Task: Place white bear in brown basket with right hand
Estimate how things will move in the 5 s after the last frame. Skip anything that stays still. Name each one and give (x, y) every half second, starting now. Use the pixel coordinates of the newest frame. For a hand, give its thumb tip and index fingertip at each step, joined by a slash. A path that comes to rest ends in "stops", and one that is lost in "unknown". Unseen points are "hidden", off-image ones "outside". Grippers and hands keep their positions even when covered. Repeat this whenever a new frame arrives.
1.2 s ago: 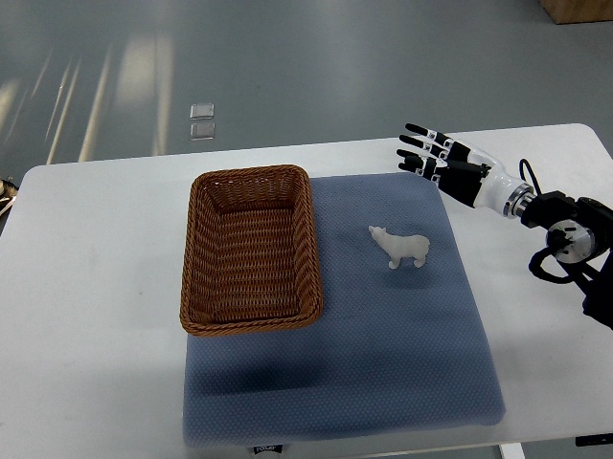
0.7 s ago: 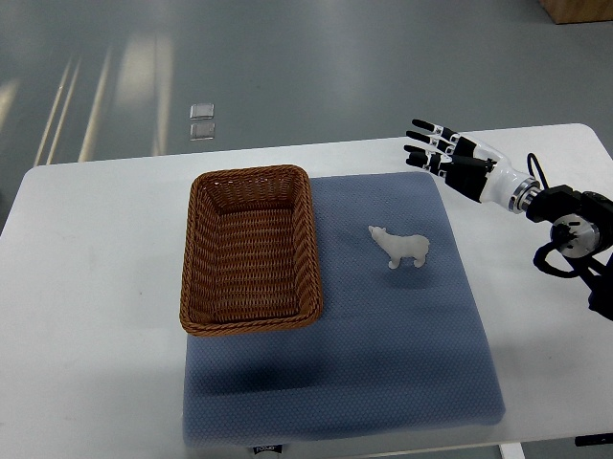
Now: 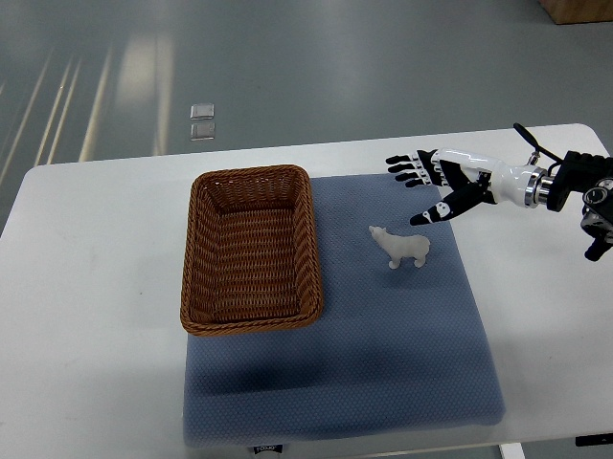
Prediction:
white toy bear: (399, 247) (399, 247) (399, 247) (399, 248) (400, 249) (397, 250) (355, 207) (305, 212) (255, 230) (238, 248) (235, 258)
black and white robot hand: (411, 222)/(386, 161) (418, 258)/(381, 202) (405, 259)/(367, 202) (404, 266)/(368, 218) (401, 269)/(371, 232) (396, 265)/(376, 236) (355, 222)/(333, 193) (307, 226)/(283, 199) (259, 245)/(234, 218) (237, 231)/(199, 179) (281, 194)/(263, 132)

